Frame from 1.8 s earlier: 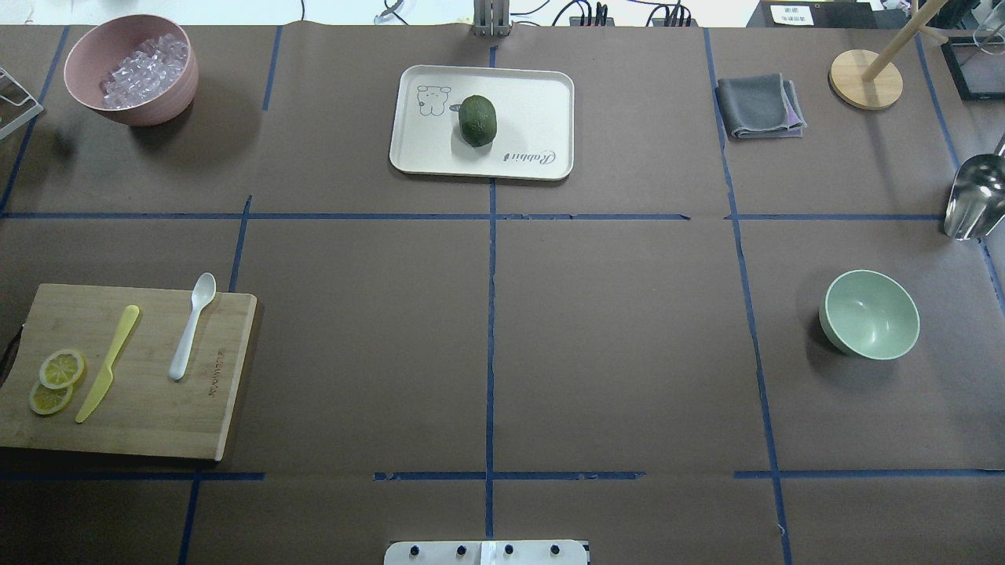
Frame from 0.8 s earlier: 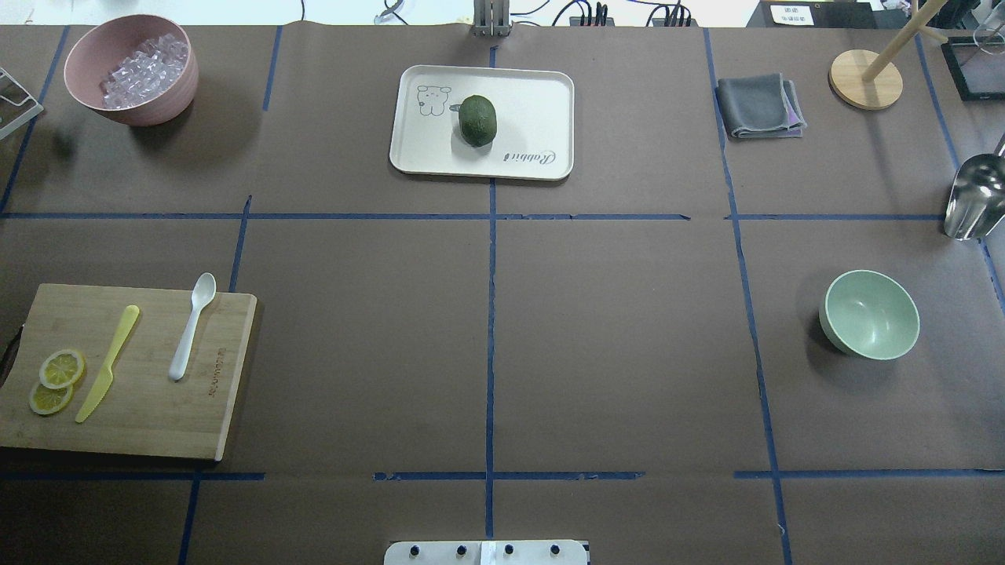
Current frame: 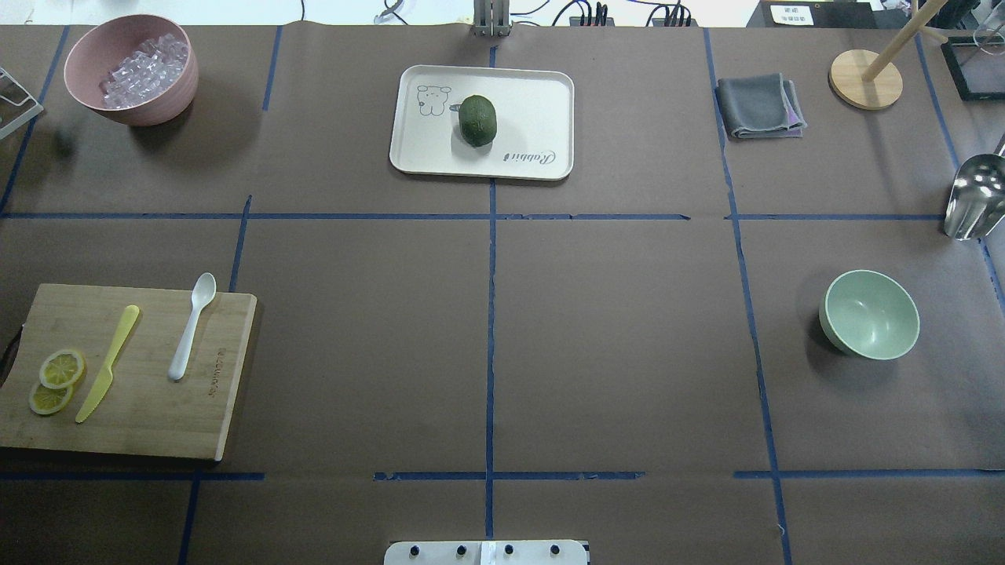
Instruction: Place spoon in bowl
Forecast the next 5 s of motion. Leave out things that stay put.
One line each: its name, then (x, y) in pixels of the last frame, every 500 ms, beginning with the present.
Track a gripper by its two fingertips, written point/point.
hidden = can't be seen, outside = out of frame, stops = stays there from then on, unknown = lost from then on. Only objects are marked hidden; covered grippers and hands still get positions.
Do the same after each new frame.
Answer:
robot's left gripper: outside (41, 249)/(90, 264) (132, 283)/(183, 302) (161, 300)/(211, 319) (168, 305)/(216, 322) (183, 313)/(209, 322) (185, 315)/(209, 324) (188, 318)/(207, 325) (196, 319)/(204, 322) stops
robot's right gripper: outside outside outside outside outside outside outside outside outside outside (964, 273)/outside

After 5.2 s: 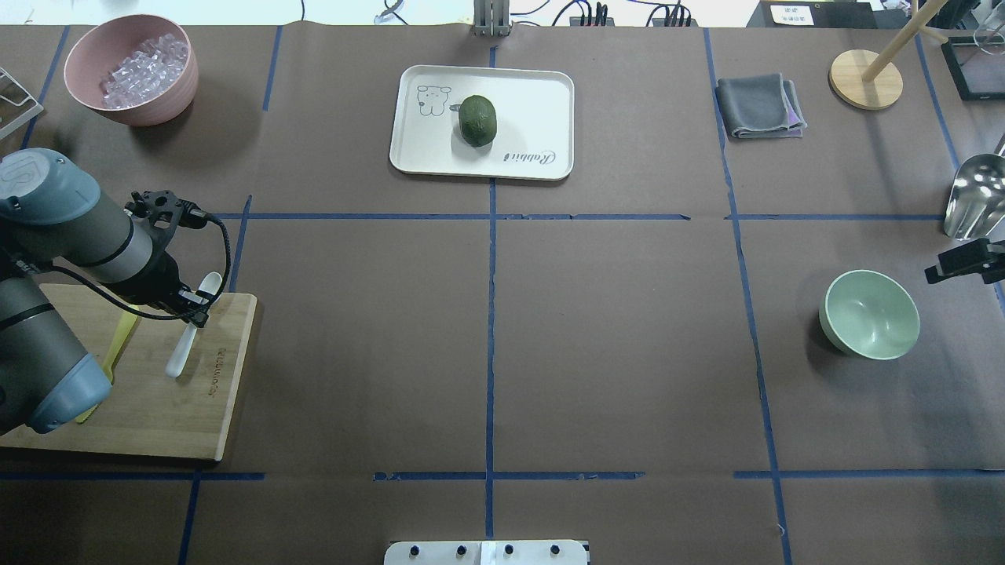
white plastic spoon: (193, 323) (194, 322) (196, 323) (204, 321) (236, 313) (296, 306) (352, 308) (398, 308) (444, 308) (482, 310) (491, 318)
light green bowl: (870, 314) (870, 314) (870, 314) (845, 300) (764, 272) (618, 274) (516, 293) (506, 295) (496, 297) stops
robot's left gripper: (196, 319)/(205, 322) (196, 319)/(205, 321) (198, 318)/(206, 320) (202, 318)/(211, 320) (236, 308)/(245, 310) (313, 298)/(322, 298) (347, 308)/(357, 308) (410, 318)/(420, 318) (452, 309)/(461, 308) (482, 297)/(491, 297) (490, 302)/(502, 302)
robot's right gripper: (932, 282)/(984, 282) (895, 305)/(945, 305) (887, 320)/(932, 319) (890, 315)/(899, 315) (789, 278)/(791, 279) (615, 293)/(617, 294) (544, 312)/(546, 313) (522, 302)/(540, 308) (606, 269)/(659, 295) (727, 269)/(781, 297) (749, 275)/(804, 301)

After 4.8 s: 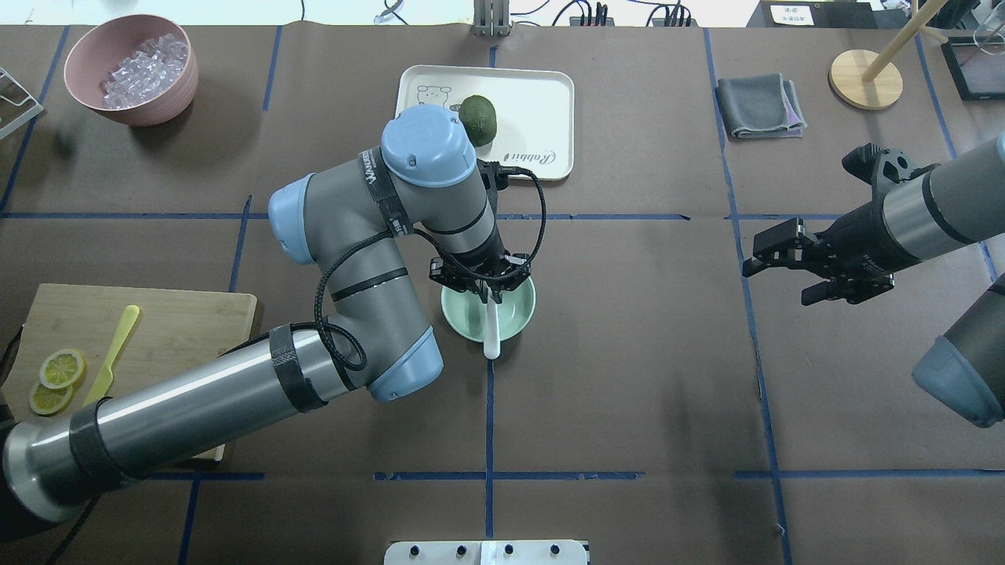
robot's left gripper: (489, 299)/(498, 299) (475, 296)/(514, 295) (368, 262)/(422, 261) (174, 227)/(223, 239) outside outside outside outside outside outside outside
robot's right gripper: (745, 274)/(800, 300) (760, 275)/(815, 299) (859, 261)/(913, 278) (999, 248)/outside outside outside outside outside outside outside outside

